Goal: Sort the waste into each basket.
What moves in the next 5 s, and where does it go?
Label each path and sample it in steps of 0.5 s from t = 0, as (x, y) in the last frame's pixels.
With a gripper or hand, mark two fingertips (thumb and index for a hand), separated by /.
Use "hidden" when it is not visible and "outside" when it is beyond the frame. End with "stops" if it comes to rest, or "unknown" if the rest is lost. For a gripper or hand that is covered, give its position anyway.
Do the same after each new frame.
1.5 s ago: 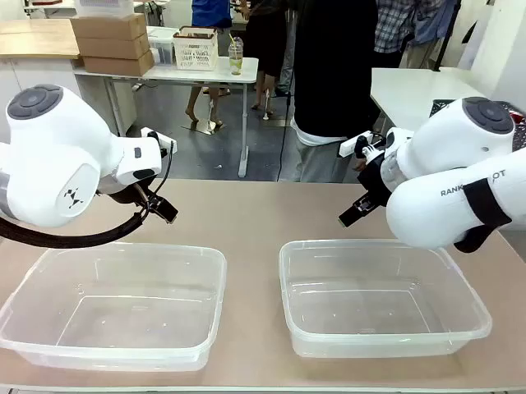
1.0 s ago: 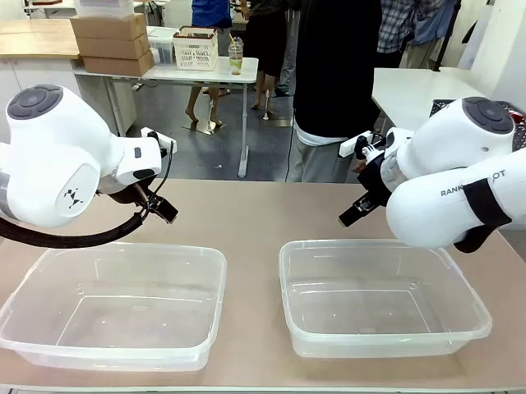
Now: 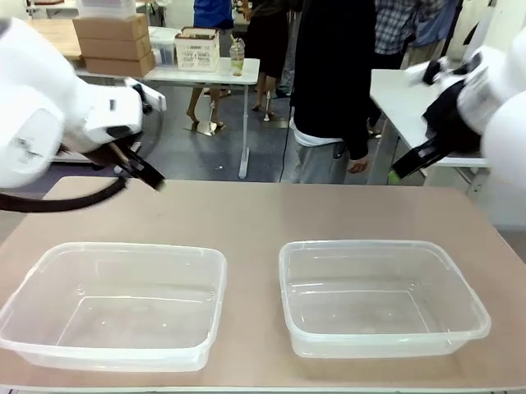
dark gray lattice basket: hidden hidden hidden (441, 191) (435, 202) stops
crushed red can: hidden hidden hidden (476, 198) (450, 215) (449, 214) (441, 206) (432, 210) (425, 211) (419, 205) (415, 202)
crushed red can: hidden hidden hidden (446, 212) (425, 216) (425, 216) (427, 218) (429, 220) stops
crushed black and yellow can: hidden hidden hidden (418, 182) (409, 196) (409, 196) (409, 198) hidden hidden hidden hidden
clear bottle with black neck ring: hidden hidden hidden (439, 183) (437, 197) (437, 197) (447, 201) stops
hand on the left: outside outside outside (301, 169)/(299, 178) (398, 121)/(407, 131) (392, 124)/(395, 138) (426, 165)/(421, 189) outside outside outside outside
hand on the right: (348, 168)/(353, 172) (378, 162)/(387, 162) (408, 155)/(421, 152) (433, 150)/(449, 147) (437, 151)/(450, 157) (437, 156)/(447, 164) (430, 168)/(447, 180) outside outside outside outside
robot's left gripper: (160, 189)/(131, 168) (160, 191)/(132, 169) (92, 119)/(89, 107) (37, 101)/(45, 107) (36, 95)/(47, 98) outside outside (5, 221)/outside (42, 251)/(22, 238) (42, 265)/(20, 253) (44, 289)/(31, 284)
robot's right gripper: (426, 162)/(390, 179) (422, 172)/(389, 185) (470, 151)/(467, 120) (490, 155)/(494, 116) (486, 155)/(486, 118) (315, 195)/(286, 179) (268, 238)/(232, 241) (246, 249)/(195, 253) (253, 265)/(201, 268) (241, 295)/(189, 296) (228, 304)/(210, 304)

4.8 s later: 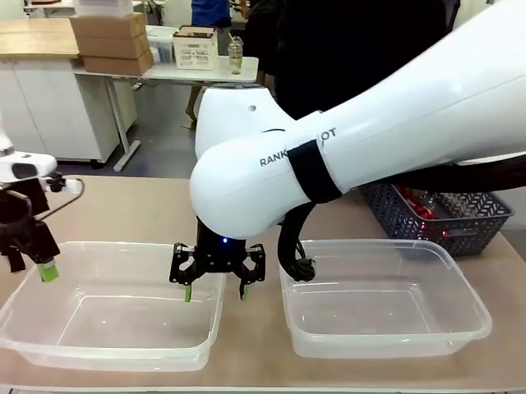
clear plastic bin: (113, 305) (112, 303) (110, 301) (112, 294) (128, 269) (145, 243) (172, 227) (217, 225) (244, 226) stops
crushed red can: (415, 202) hidden hidden hidden hidden hidden hidden hidden (424, 213) (407, 188) (403, 183)
crushed red can: (431, 222) (431, 222) (431, 222) (431, 222) (431, 222) (431, 222) (431, 222) (431, 222) (431, 222) (431, 220) (423, 209)
hand on the left: outside outside outside (438, 199)/(441, 218) (439, 199)/(441, 218) (439, 199)/(442, 218) (435, 195)/(436, 216) (423, 187)/(421, 209) (426, 188)/(428, 211) (410, 151)/(409, 168) (399, 150)/(396, 171)
hand on the right: outside outside outside (421, 164)/(435, 171) (419, 165)/(432, 173) (418, 165)/(429, 175) (417, 167)/(427, 182) (417, 173)/(425, 195) (419, 168)/(424, 184) (418, 196)/(432, 210) (423, 195)/(431, 209)
robot's left gripper: (47, 280)/(20, 271) (46, 291)/(25, 284) (37, 287)/(30, 285) (35, 285)/(33, 284) (36, 248)/(34, 247) (87, 196)/(85, 195) (87, 207)/(85, 206) (144, 205)/(141, 205) (161, 205)/(158, 204) stops
robot's right gripper: (237, 300)/(190, 299) (239, 300)/(207, 303) (221, 301)/(214, 302) (221, 295)/(217, 295) (240, 261)/(236, 261) (282, 233)/(279, 233) (278, 237)/(275, 237) (341, 217)/(337, 217) (346, 229)/(343, 229) stops

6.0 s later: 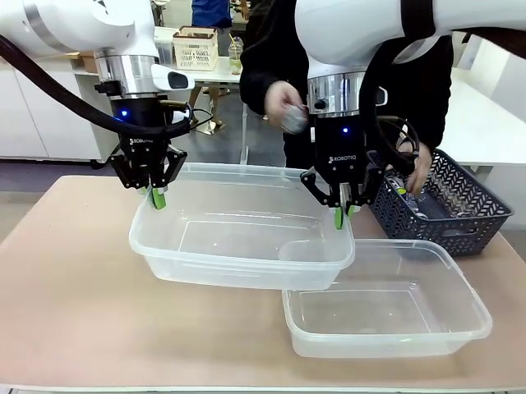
clear plastic bin: (242, 227) (242, 227) (242, 227) (242, 227) (242, 227) (242, 227) (242, 227) (242, 227) (242, 227) (246, 212) (261, 186)
crushed red can: (296, 120) (254, 168) (249, 228) (250, 234) (250, 240) (249, 245) (249, 247) (249, 248) (249, 249) (252, 231) (262, 203)
crushed red can: (417, 208) (414, 175) (385, 151) (319, 166) (271, 196) (286, 254) (287, 255) (288, 255) (288, 255) (290, 238) (296, 209)
crushed black and yellow can: (403, 195) (403, 195) (405, 191) (412, 183) (409, 160) (333, 119) (246, 158) (215, 222) (207, 243) (213, 230) (228, 205)
hand on the left: (302, 109)/(288, 125) (275, 121)/(249, 133) (277, 143)/(252, 158) (278, 157)/(250, 168) (279, 168)/(248, 176) outside (271, 129)/(238, 139) (263, 144)/(246, 152) (250, 142)/(252, 157) (225, 130)/(236, 163) (216, 124)/(235, 169)
hand on the right: (408, 182)/(413, 194) (403, 154)/(422, 176) (416, 139)/(428, 159) (415, 146)/(431, 169) (407, 140)/(421, 165) (395, 111)/(389, 136) (418, 127)/(407, 147) (436, 137)/(424, 150) (414, 120)/(402, 142) (360, 126)/(340, 159) (325, 130)/(303, 174)
robot's left gripper: (160, 208)/(157, 208) (160, 208)/(157, 208) (160, 208)/(157, 208) (160, 208)/(157, 208) (160, 208)/(157, 208) (160, 208)/(157, 208) (160, 208)/(157, 208) (160, 209)/(157, 209) (160, 209)/(157, 209) (159, 208)/(156, 208) (190, 172)/(187, 172)
robot's right gripper: (344, 228)/(340, 228) (344, 228)/(340, 228) (344, 228)/(340, 228) (344, 228)/(340, 228) (344, 228)/(340, 228) (344, 228)/(340, 228) (344, 228)/(340, 228) (344, 228)/(340, 228) (344, 228)/(340, 228) (342, 222)/(338, 222) (344, 178)/(341, 179)

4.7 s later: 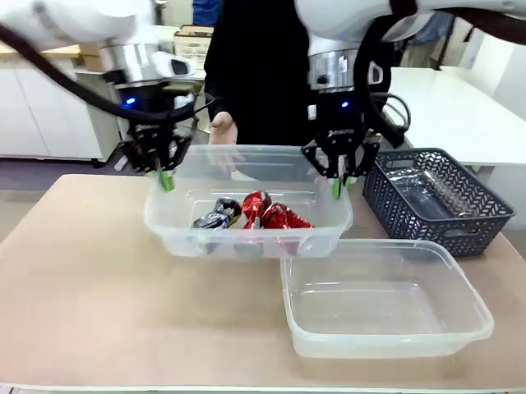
clear plastic bin: (249, 203) (264, 181) (263, 182) (265, 181) (269, 179) (274, 177) (275, 178) (275, 179) (276, 178) (228, 160) (121, 180)
crushed red can: (253, 220) (264, 197) (261, 198) (264, 197) (268, 194) (273, 192) (273, 194) (273, 195) (274, 193) (232, 171) (122, 189)
crushed red can: (291, 227) (297, 203) (296, 204) (297, 203) (301, 201) (306, 198) (306, 200) (306, 200) (306, 199) (253, 181) (119, 208)
crushed black and yellow can: (216, 220) (232, 200) (229, 200) (231, 199) (234, 196) (239, 195) (239, 196) (240, 197) (241, 196) (203, 168) (130, 167)
hand on the left: (214, 125)/(225, 169) (217, 125)/(238, 170) (216, 127)/(238, 171) (217, 125)/(240, 170) (219, 125)/(242, 169) (223, 127)/(246, 169) (222, 129)/(247, 170) (222, 129)/(248, 170) (223, 128)/(249, 169) (187, 128)/(196, 151) outside
hand on the right: (335, 138)/(311, 174) (322, 128)/(300, 174) (321, 130)/(295, 174) (321, 129)/(296, 174) (321, 131)/(299, 173) (322, 131)/(302, 172) (321, 133)/(302, 173) (321, 133)/(302, 173) (321, 132)/(302, 172) (286, 127)/(285, 177) (274, 142)/(271, 166)
robot's left gripper: (166, 194)/(164, 194) (196, 172)/(193, 172) (192, 171)/(189, 171) (192, 171)/(189, 171) (207, 164)/(177, 164) (218, 126)/(185, 129) (201, 145)/(167, 145) (201, 143)/(168, 144) (188, 136)/(155, 136) (117, 148)/(81, 144) (175, 163)/(132, 165)
robot's right gripper: (339, 201)/(336, 201) (344, 177)/(341, 177) (344, 178)/(341, 179) (345, 178)/(342, 178) (362, 165)/(328, 165) (359, 150)/(329, 140) (377, 151)/(338, 138) (377, 150)/(338, 137) (388, 149)/(349, 133) outside/(487, 135) (513, 205)/(465, 181)

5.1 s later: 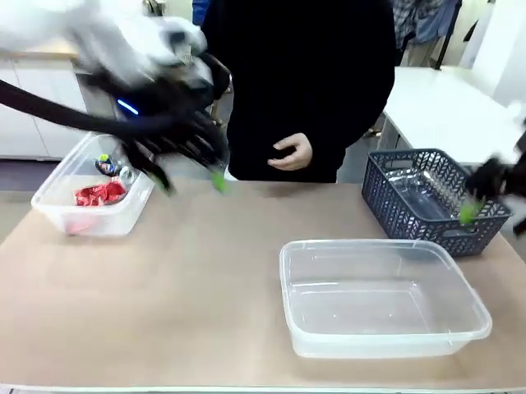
clear plastic bin: (97, 185) (93, 189) (90, 193) stops
clear plastic bin: (382, 298) (382, 298) (382, 298) (382, 298) (382, 298) (387, 298) (393, 299) (339, 264) (286, 229) (277, 225) (277, 226)
crushed red can: (97, 195) (92, 199) (88, 202) stops
crushed black and yellow can: (113, 169) (111, 174) (108, 180) stops
clear bottle with black neck ring: (445, 197) (445, 197) (445, 197) (445, 197) (445, 197) (443, 198) (441, 199) (438, 199) (435, 199) (434, 199) (436, 191)
hand on the left: outside outside outside outside (406, 192)/(425, 195) (413, 183)/(423, 193) (422, 171)/(420, 190) (420, 174)/(425, 195) (418, 178)/(430, 199) (410, 170)/(412, 190) (409, 166)/(407, 181)
hand on the right: (274, 146)/(269, 163) (290, 135)/(285, 150) (307, 124)/(301, 137) (407, 153)/(429, 158) (423, 171)/(437, 183) (426, 173)/(442, 187) (427, 171)/(446, 185) (421, 165)/(440, 183) (415, 160)/(434, 180) (415, 177)/(445, 194) (419, 173)/(451, 189)
robot's left gripper: (217, 189)/(170, 191) (296, 268)/(242, 264) (299, 279)/(246, 271) (296, 285)/(246, 279) (282, 294)/(269, 293) (290, 293)/(278, 291) (289, 293)/(285, 293) (251, 263)/(246, 263) (184, 213)/(179, 214) (181, 210)/(176, 211) (179, 210)/(175, 211)
robot's right gripper: (515, 233)/(463, 215) outside/(480, 250) (502, 270)/(451, 269) (484, 280)/(435, 281) (481, 289)/(444, 290) (466, 291)/(454, 291) (470, 293)/(467, 292) (466, 276)/(462, 276) (384, 222)/(381, 222) (364, 219)/(362, 219) (364, 220)/(361, 220)

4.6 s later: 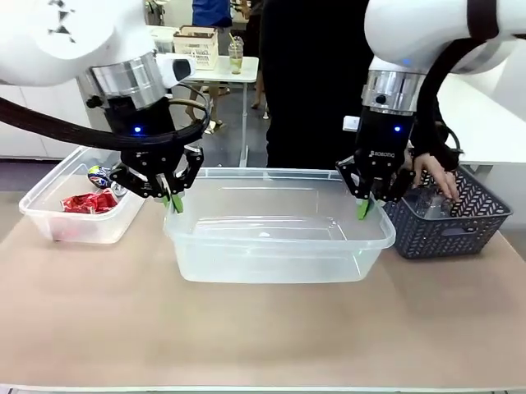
clear bottle with black neck ring: (434, 199) (436, 189) (382, 178) (289, 164) (291, 207) (288, 213) stops
small clear plastic bottle: (419, 195) (419, 195) (419, 195) (417, 195) (415, 184) hidden (287, 167) (300, 221) (292, 230) (293, 231) (296, 231)
clear bottle with blue cap and pink label: hidden hidden hidden hidden hidden hidden hidden (384, 163) (310, 136) (243, 192) (230, 232)
hand on the left: (408, 168)/(407, 187) (409, 165)/(407, 180) (367, 157)/(354, 169) (295, 145)/(265, 158) (314, 192)/(299, 204) (331, 93)/(336, 119) (288, 149)/(263, 166) (316, 150)/(305, 169) (306, 120)/(295, 144) (242, 142)/(223, 162) (210, 131)/(217, 154)
hand on the right: (416, 182)/(449, 198) (420, 170)/(451, 187) (417, 167)/(441, 187) (408, 168)/(422, 196) (413, 168)/(440, 184) outside (400, 180)/(412, 200) (400, 179)/(412, 194) outside outside (345, 113)/(344, 140)

